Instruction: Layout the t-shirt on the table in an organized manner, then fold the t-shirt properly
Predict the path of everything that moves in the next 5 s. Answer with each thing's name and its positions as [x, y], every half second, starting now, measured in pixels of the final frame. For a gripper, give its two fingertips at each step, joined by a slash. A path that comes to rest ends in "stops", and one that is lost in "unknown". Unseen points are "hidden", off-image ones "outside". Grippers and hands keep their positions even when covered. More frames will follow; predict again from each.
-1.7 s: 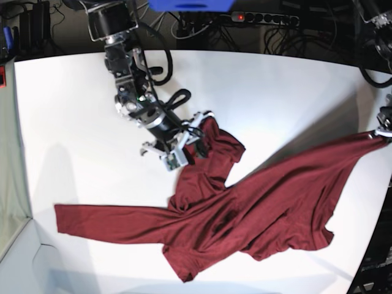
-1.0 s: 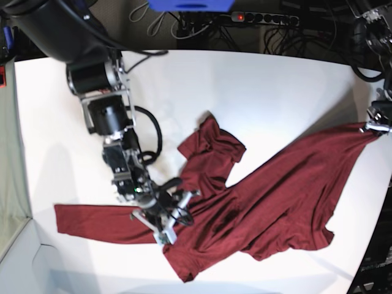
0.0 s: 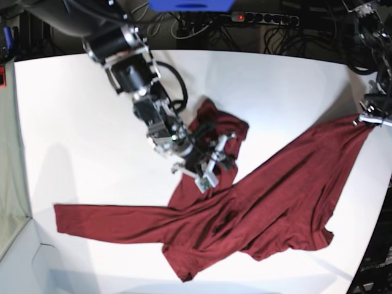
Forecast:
dark red long-sleeved t-shirt: [246, 203] [243, 201] [241, 198] [241, 198] [241, 198] [241, 198] [241, 198] [242, 197] [238, 190] [227, 177] [224, 172]
robot's left gripper: [369, 127]/[368, 127] [380, 134]/[380, 134] [379, 132]/[379, 132] [378, 131]/[377, 131] [376, 130]/[375, 131] [376, 130]/[375, 130] [376, 129]/[375, 129] [376, 129]/[375, 130] [376, 136]/[375, 137] [363, 143]/[362, 144] [358, 142]/[357, 142]
robot's right gripper: [227, 165]/[218, 170] [245, 139]/[235, 149] [210, 203]/[201, 209] [200, 206]/[190, 211] [203, 195]/[188, 203] [206, 199]/[189, 208] [208, 195]/[196, 201] [205, 201]/[203, 202] [178, 225]/[176, 226] [142, 180]/[140, 181] [146, 136]/[141, 138]

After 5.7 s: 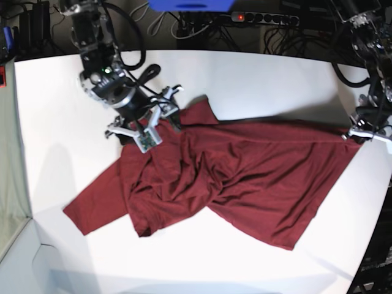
dark red long-sleeved t-shirt: [224, 171] [224, 171] [224, 171] [224, 171] [224, 172] [224, 172] [224, 171] [224, 171] [219, 174] [204, 191] [185, 226]
robot's left gripper: [358, 142]/[357, 143] [358, 142]/[357, 142] [358, 142]/[357, 142] [358, 142]/[357, 143] [359, 149]/[359, 150] [355, 148]/[355, 149] [356, 148]/[355, 149] [356, 148]/[355, 149] [357, 156]/[356, 156] [325, 260]/[324, 260] outside
robot's right gripper: [178, 131]/[155, 145] [190, 134]/[174, 143] [191, 136]/[176, 144] [190, 137]/[190, 137] [187, 152]/[187, 152] [186, 133]/[184, 135] [195, 130]/[181, 138] [196, 130]/[182, 138] [185, 146]/[183, 147] [141, 252]/[140, 252] outside

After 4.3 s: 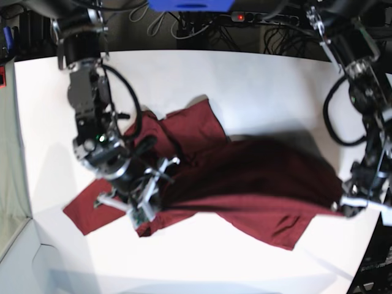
dark red long-sleeved t-shirt: [211, 178] [192, 212] [170, 254] [171, 227] [187, 214] [206, 205] [226, 197] [230, 194] stops
robot's left gripper: [348, 215]/[347, 215] outside outside outside [301, 235]/[300, 236] [313, 140]/[312, 140] [344, 129]/[343, 129] [341, 120]/[340, 120] [336, 115]/[335, 115] stops
robot's right gripper: [159, 207]/[158, 208] outside outside outside [106, 254]/[105, 254] [117, 215]/[115, 215] [124, 209]/[116, 211] [155, 218]/[136, 223] [156, 206]/[137, 211] [147, 204]/[146, 204] [147, 205]/[141, 206]

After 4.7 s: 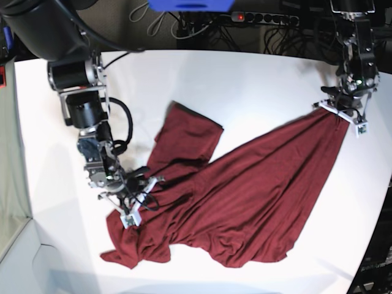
dark red long-sleeved t-shirt: [230, 192] [230, 192] [230, 192] [230, 192] [219, 186] [208, 179] [203, 176] [203, 175] [201, 171] [193, 151] [196, 149]
robot's left gripper: [336, 116]/[335, 116] [336, 116]/[335, 116] [331, 115]/[330, 115] [331, 115]/[330, 115] [330, 127]/[330, 127] [325, 140]/[325, 140] [321, 118]/[320, 119] [319, 113]/[318, 113] [326, 121]/[326, 121] [347, 123]/[346, 124] [341, 105]/[340, 106]
robot's right gripper: [147, 204]/[146, 205] [138, 208]/[123, 209] [139, 206]/[121, 207] [141, 204]/[140, 204] [92, 240]/[90, 240] [33, 182]/[32, 182] [44, 122]/[42, 121] [112, 147]/[99, 148] [118, 129]/[106, 129] [104, 81]/[92, 83] [84, 122]/[74, 123]

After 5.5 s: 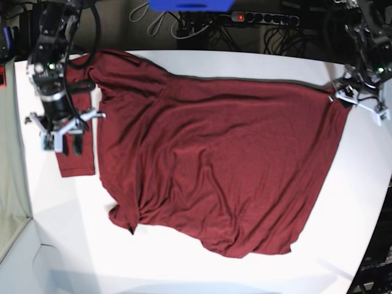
robot's left gripper: [359, 96]/[343, 104] [342, 145]/[326, 153] [335, 125]/[320, 133] [333, 119]/[318, 127] stops
robot's right gripper: [82, 155]/[71, 156] [99, 210]/[82, 208] [118, 201]/[103, 201] [122, 195]/[112, 196] [109, 177]/[109, 177] [78, 156]/[77, 157] [91, 112]/[80, 118] [73, 135]/[58, 140] [73, 140]/[59, 145] [74, 152]/[59, 156] [111, 182]/[90, 190]

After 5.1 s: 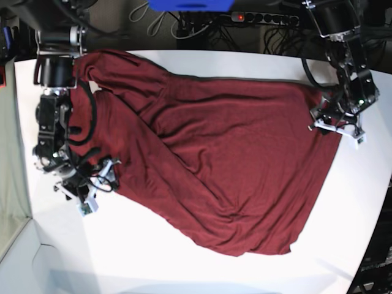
dark red long-sleeved t-shirt: [201, 145] [201, 145] [202, 144] [211, 134] [219, 123] [224, 116] [224, 116] [211, 124] [201, 150] stops
robot's left gripper: [332, 119]/[317, 128] [332, 119]/[317, 127] [332, 119]/[317, 127] [333, 119]/[318, 128] [336, 118]/[321, 126] [335, 118]/[320, 126] [335, 118]/[320, 127] [335, 118]/[320, 127] [336, 122]/[322, 130] [329, 128]/[324, 130] [329, 127]/[329, 127]
robot's right gripper: [116, 188]/[95, 195] [132, 185]/[113, 192] [138, 182]/[136, 184] [200, 148]/[198, 151] [243, 51]/[242, 68] [220, 115]/[212, 134] [221, 119]/[213, 134] [208, 146]/[206, 149] [197, 196]/[195, 199] [195, 179]/[189, 189] [199, 191]/[189, 207]

